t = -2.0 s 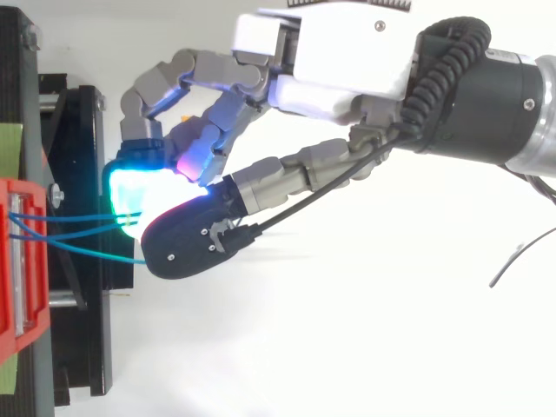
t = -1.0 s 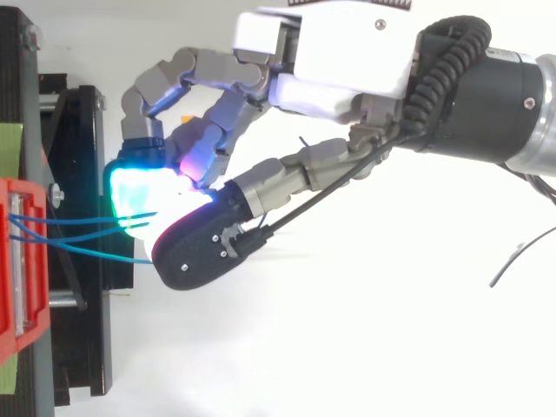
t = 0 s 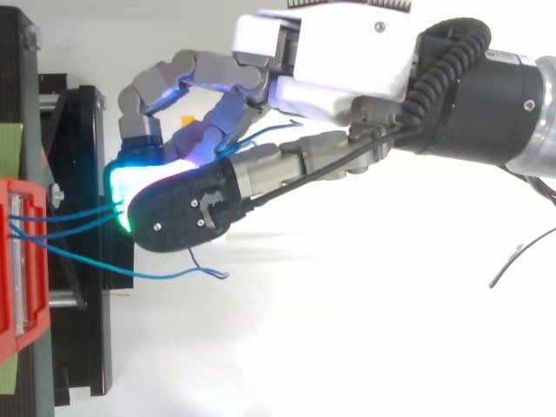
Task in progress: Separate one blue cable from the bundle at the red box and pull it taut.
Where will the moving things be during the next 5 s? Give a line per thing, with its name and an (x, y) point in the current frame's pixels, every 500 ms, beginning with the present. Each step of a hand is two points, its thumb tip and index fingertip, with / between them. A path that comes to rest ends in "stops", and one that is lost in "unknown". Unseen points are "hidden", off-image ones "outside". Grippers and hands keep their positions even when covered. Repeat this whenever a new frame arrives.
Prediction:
long blue cable: (155, 190) (156, 192) (160, 203) (160, 219) (164, 220) (163, 223) (163, 221) (163, 220) (164, 219) (169, 219) (174, 208)
blue cable with yellow tag: (148, 206) (149, 210) (154, 221) (156, 233) (156, 236) (156, 237) (156, 237) (155, 237) (156, 236) (159, 235) (157, 223)
blue cable with bent end: (135, 275) (137, 263) (139, 260) (140, 272) (138, 280) (138, 281) (138, 283) (137, 284) (137, 283) stops
five-fingered robot hand: (139, 225)/(139, 228) (140, 233)/(140, 228) (156, 262)/(144, 231) (177, 285)/(146, 232) (172, 285)/(145, 234) (169, 285)/(145, 235) (165, 281)/(145, 235) (162, 277)/(145, 235) (162, 275)/(146, 236) (157, 270)/(147, 239) (141, 240)/(150, 240)

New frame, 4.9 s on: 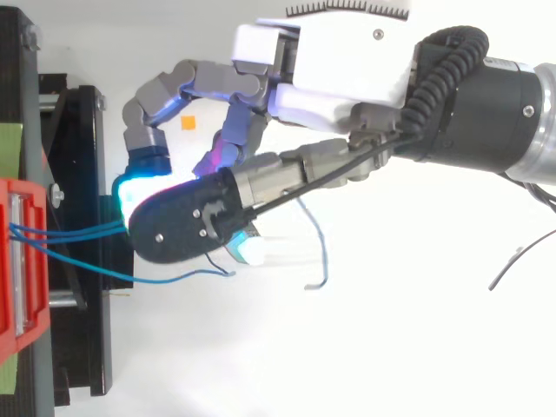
long blue cable: (175, 208) (166, 205) (164, 214) (156, 210) (157, 204) (157, 207) (157, 211) (158, 212) stops
blue cable with bent end: (137, 281) (136, 273) stops
five-fingered robot hand: (141, 238)/(149, 239) (144, 249)/(151, 242) (149, 256)/(149, 245) (159, 276)/(151, 242) (168, 275)/(153, 235) (162, 268)/(152, 236) (169, 282)/(152, 239) (168, 282)/(151, 239) (163, 279)/(151, 240) (165, 282)/(150, 240) (166, 284)/(150, 242)

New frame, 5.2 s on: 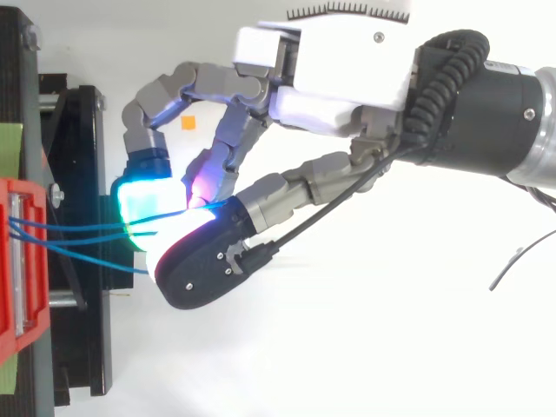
long blue cable: (158, 216) (158, 217) (158, 217) (159, 227) (165, 228) (162, 211) (160, 203) (165, 229) (162, 216) (160, 208) (157, 201)
blue cable with yellow tag: (158, 233) (158, 233) (158, 233) (162, 247) (162, 248) (164, 237) (167, 230) (162, 252) (162, 244) (161, 239) (159, 233)
blue cable with bent end: (138, 271) (138, 272) (138, 272) (138, 270) (138, 279) (138, 280) (136, 279) (138, 282) (137, 287) (137, 277) (136, 267)
five-fingered robot hand: (167, 285)/(149, 242) (160, 276)/(149, 242) (156, 274)/(149, 242) (169, 289)/(154, 242) (175, 291)/(155, 240) (158, 269)/(148, 236) (148, 250)/(149, 241) (174, 296)/(154, 243) (159, 280)/(144, 236) (149, 267)/(147, 239) (140, 254)/(150, 243)

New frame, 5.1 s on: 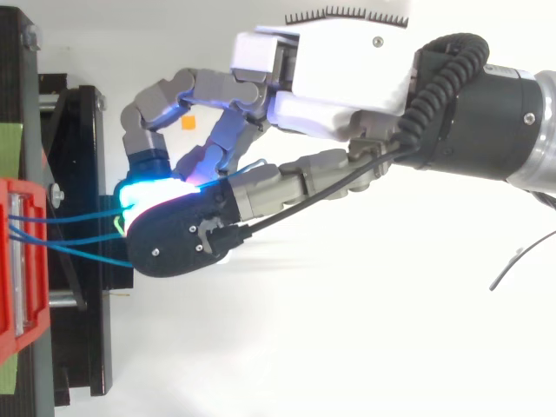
long blue cable: (156, 199) (159, 201) (158, 201) (158, 202) (157, 203) (157, 204) (158, 206) (158, 207) (159, 206) (160, 201) (171, 193)
blue cable with yellow tag: (159, 232) (162, 256) (164, 256) (166, 256) (169, 260) (172, 264) (169, 263) (167, 262) (166, 259) (167, 252) (163, 246)
blue cable with bent end: (136, 265) (139, 268) (139, 269) (139, 269) (139, 269) (140, 268) (139, 267) (138, 266) (138, 263) (138, 259) (139, 249)
five-fingered robot hand: (138, 252)/(150, 243) (179, 305)/(149, 247) (162, 282)/(145, 246) (145, 260)/(141, 246) (134, 241)/(140, 244) (130, 228)/(142, 242) (132, 233)/(143, 243) (134, 238)/(144, 243) (136, 239)/(144, 242) (137, 234)/(143, 238) (151, 225)/(157, 227)

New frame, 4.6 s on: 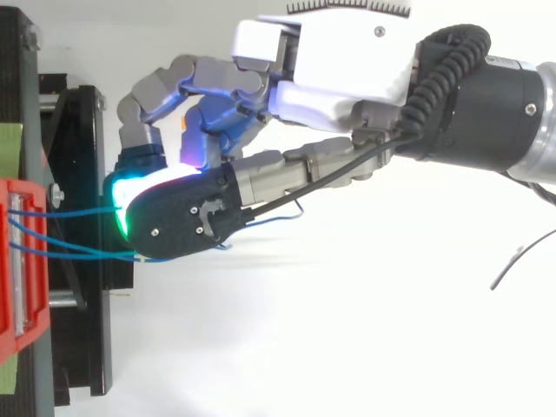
long blue cable: (161, 200) (173, 191) (184, 196) (190, 219) (192, 260) (211, 264) (226, 248) (230, 239) stops
blue cable with yellow tag: (167, 250) (162, 245) (159, 249) (155, 255) (149, 268) (149, 285) (151, 293) stops
blue cable with bent end: (138, 258) (140, 246) (140, 244) (140, 254) (138, 284) (141, 282) (141, 281) (141, 285) stops
five-fingered robot hand: (137, 233)/(142, 237) (155, 223)/(161, 225) (187, 223)/(193, 224) (211, 245)/(209, 244) (224, 288)/(212, 282) (276, 291)/(262, 284) (326, 274)/(304, 270) (341, 265)/(316, 263) stops

